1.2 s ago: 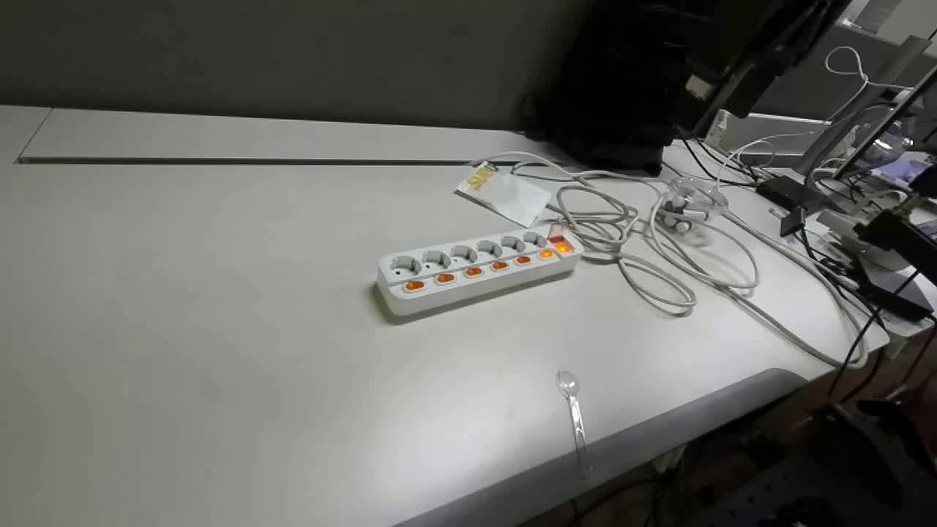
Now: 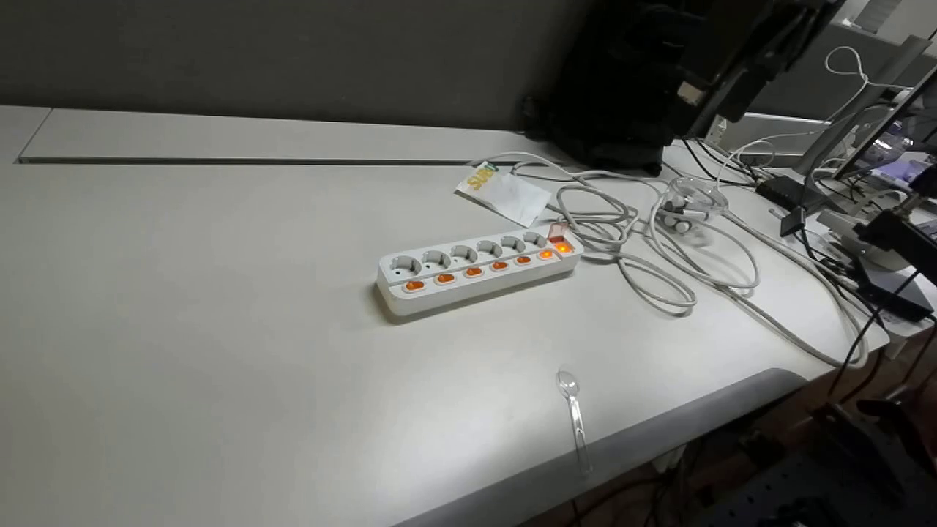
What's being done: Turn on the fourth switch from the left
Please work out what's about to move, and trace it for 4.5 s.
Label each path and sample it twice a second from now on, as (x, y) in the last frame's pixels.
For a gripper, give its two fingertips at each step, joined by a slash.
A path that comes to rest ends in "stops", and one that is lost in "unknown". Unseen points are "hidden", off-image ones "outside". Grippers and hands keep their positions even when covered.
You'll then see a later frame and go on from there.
gripper: (724, 112)/(678, 125) (641, 157)/(606, 175) (569, 197)/(559, 204) (536, 216)/(536, 216) (533, 225)/(532, 225) (532, 232)/(531, 232) (526, 252)/(525, 252) (506, 261)/(506, 261) (497, 263)/(496, 263) (496, 264)/(496, 264)

